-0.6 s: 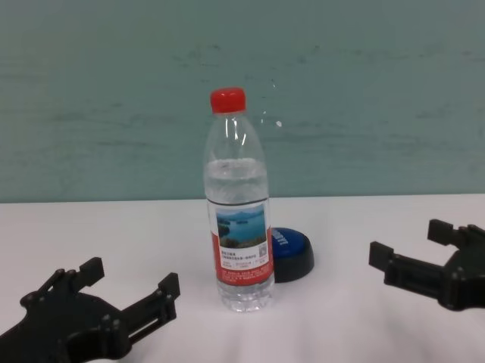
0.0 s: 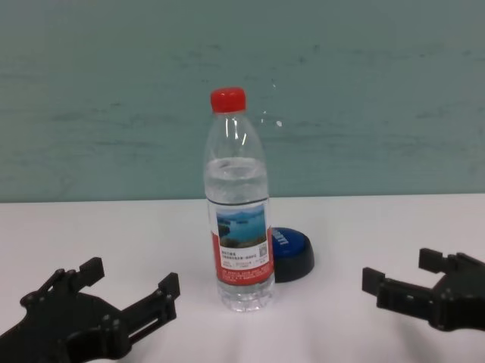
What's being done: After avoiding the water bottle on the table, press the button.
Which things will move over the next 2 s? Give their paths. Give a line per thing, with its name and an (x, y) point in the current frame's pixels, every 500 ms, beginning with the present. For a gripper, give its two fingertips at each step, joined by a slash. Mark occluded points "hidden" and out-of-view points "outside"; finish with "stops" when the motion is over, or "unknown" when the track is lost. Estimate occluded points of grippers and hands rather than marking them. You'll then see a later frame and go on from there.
robot's right gripper: (365, 256)/(420, 240) (365, 248)/(419, 233) (368, 238)/(422, 223) stops

